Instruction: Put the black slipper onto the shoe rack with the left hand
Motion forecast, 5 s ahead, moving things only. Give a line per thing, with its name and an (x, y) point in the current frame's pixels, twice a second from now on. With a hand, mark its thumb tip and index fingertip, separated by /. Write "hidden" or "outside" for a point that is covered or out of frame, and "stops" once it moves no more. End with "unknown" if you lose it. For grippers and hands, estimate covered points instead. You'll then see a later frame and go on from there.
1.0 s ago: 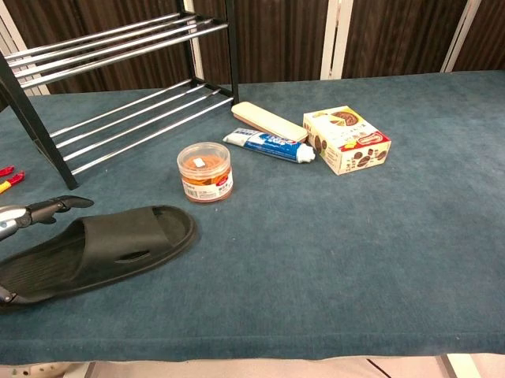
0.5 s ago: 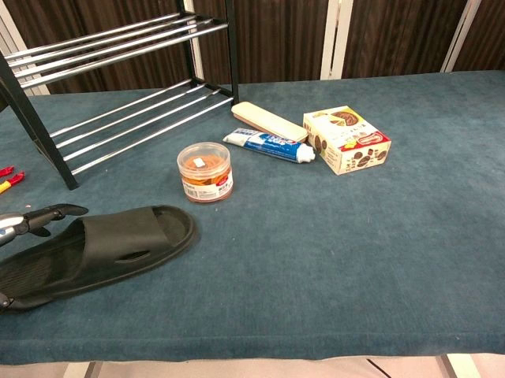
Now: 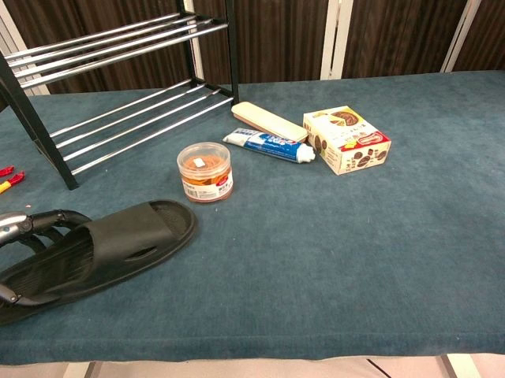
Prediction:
black slipper: (92, 256) (125, 200) (133, 158) (161, 141) (159, 116) (160, 106) (142, 103) (119, 102) (112, 106) (118, 117) (124, 122)
clear jar with orange contents: (205, 172) (208, 165) (208, 161) stops
black and chrome shoe rack: (126, 79) (126, 79) (126, 79) (126, 79) (126, 79) (126, 79) (126, 79) (118, 78) stops
left robot hand: (60, 297)/(95, 225) (92, 224)/(108, 176) (95, 175)/(110, 147) (133, 150)/(137, 135) (142, 125)/(139, 114) (151, 109)/(143, 102) (138, 106)/(129, 98) (118, 107)/(107, 97) (117, 110)/(101, 97) (125, 121)/(103, 113) (126, 106)/(101, 98)

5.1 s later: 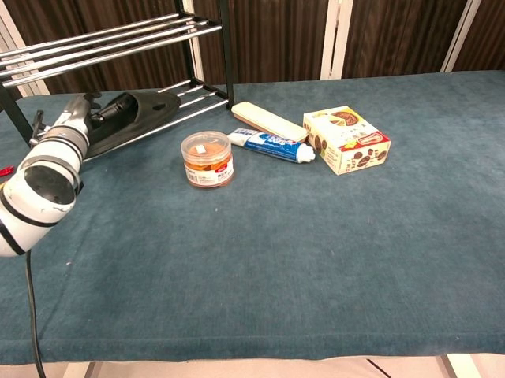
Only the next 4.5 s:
black slipper: (125, 123) (125, 123) (125, 123) (123, 124) (118, 125) (118, 123) (118, 120) (99, 118) stops
left robot hand: (126, 102)/(101, 95) (142, 99)/(114, 76) (117, 120)/(105, 78) (98, 129)/(90, 94) (93, 136)/(86, 101) (98, 139)/(98, 104) (104, 141)/(116, 106) (136, 136)/(139, 98) (133, 130)/(139, 89) outside

